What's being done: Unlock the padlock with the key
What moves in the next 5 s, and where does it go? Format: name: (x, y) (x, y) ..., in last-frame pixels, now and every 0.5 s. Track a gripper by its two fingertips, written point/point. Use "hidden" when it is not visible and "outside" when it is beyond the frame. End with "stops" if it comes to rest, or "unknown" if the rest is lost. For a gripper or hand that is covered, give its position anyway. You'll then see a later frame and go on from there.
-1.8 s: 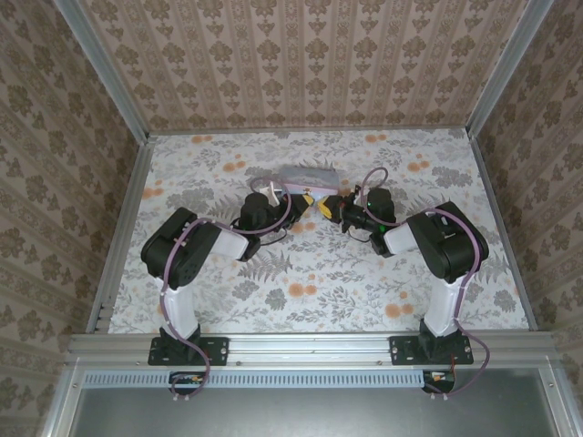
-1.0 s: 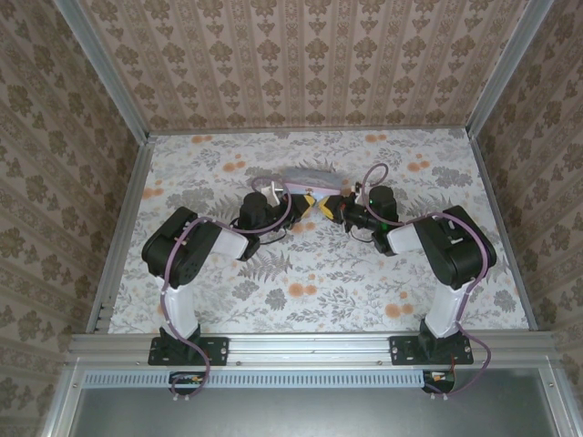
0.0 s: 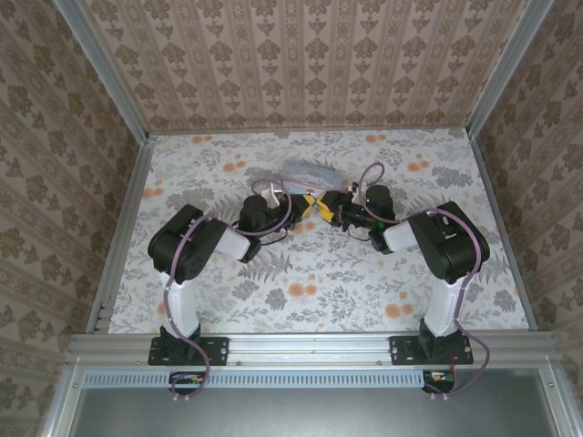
light blue tin box: (312, 180) (314, 183) (318, 186) (322, 193) (325, 199) (326, 200) (327, 200) (327, 201) (324, 200) (322, 199) (320, 197)
small blue padlock: (313, 198) (315, 201) (316, 206) (317, 214) (318, 221) (317, 223) (317, 225) (316, 226) (316, 225) stops
small keys on a ring: (318, 203) (320, 206) (322, 213) (320, 222) (318, 229) stops
robot's left gripper: (314, 203)/(314, 203) (315, 206)/(316, 205) (318, 210)/(318, 210) (319, 220)/(319, 220) (318, 223)/(318, 223) (317, 227)/(317, 226) (318, 224)/(318, 223) (318, 225)/(319, 225) (317, 225)/(318, 224) (318, 224)/(319, 224) (315, 230)/(318, 226)
robot's right gripper: (315, 199)/(317, 207) (318, 202)/(318, 206) (317, 202)/(319, 210) (328, 224)/(333, 232) (328, 224)/(338, 224) (322, 239)/(332, 233) (320, 243)/(329, 236) (319, 233)/(327, 227) (320, 229)/(323, 228) (323, 231)/(332, 231) (325, 223)/(333, 226)

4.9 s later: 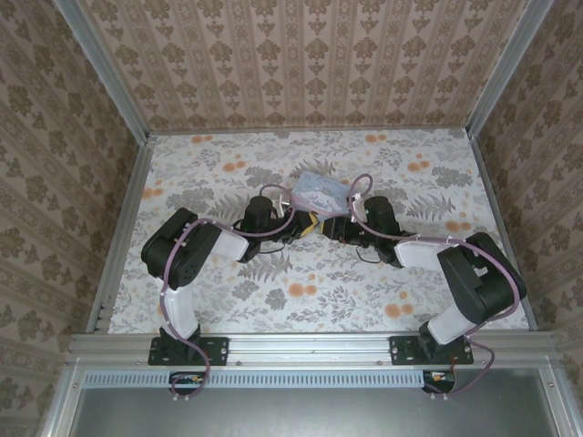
small blue padlock: (315, 221) (319, 221) (323, 221) (323, 221) (323, 220) (322, 220) (321, 220) (326, 219) (333, 214) (339, 209) (334, 216)
small keys on a ring: (316, 229) (322, 232) (328, 234) (328, 233) (328, 233) (325, 233) (320, 231) (324, 228) (328, 225) (333, 223) (329, 228)
robot's left gripper: (315, 224)/(317, 223) (311, 228)/(318, 221) (286, 205)/(299, 199) (271, 191)/(287, 187) (267, 188)/(283, 184) (267, 189)/(284, 185) (267, 186)/(284, 183) (289, 190)/(309, 196) (291, 195)/(310, 203) (296, 195)/(314, 203) (297, 195)/(315, 203)
robot's right gripper: (322, 226)/(329, 228) (330, 206)/(337, 210) (331, 216)/(338, 219) (327, 220)/(335, 222) (323, 220)/(329, 221) (322, 222)/(325, 222) (324, 221)/(324, 221) (331, 222)/(331, 222) (336, 221)/(337, 221) (343, 214)/(344, 215) (359, 208)/(359, 209)

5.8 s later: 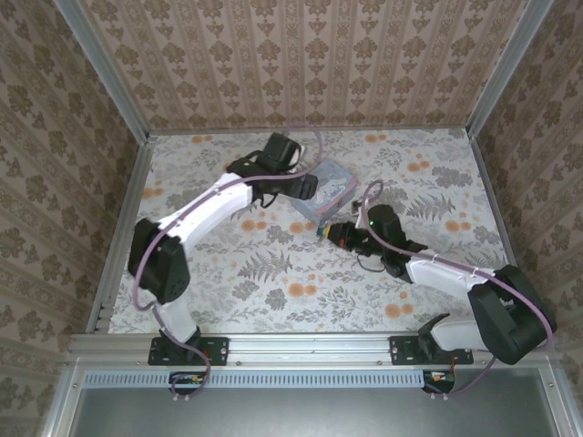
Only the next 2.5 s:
small blue padlock: (321, 230) (302, 263) (319, 260) stops
small keys on a ring: (320, 239) (302, 274) (311, 270) stops
robot's left gripper: (283, 178)/(310, 187) (246, 193)/(279, 196) (232, 204)/(265, 204) (189, 199)/(223, 190) (148, 207)/(184, 199) (166, 220)/(198, 215)
robot's right gripper: (325, 232)/(326, 232) (307, 264)/(307, 264) (322, 252)/(333, 258) (369, 193)/(395, 202) (418, 190)/(450, 201) (405, 200)/(436, 206)

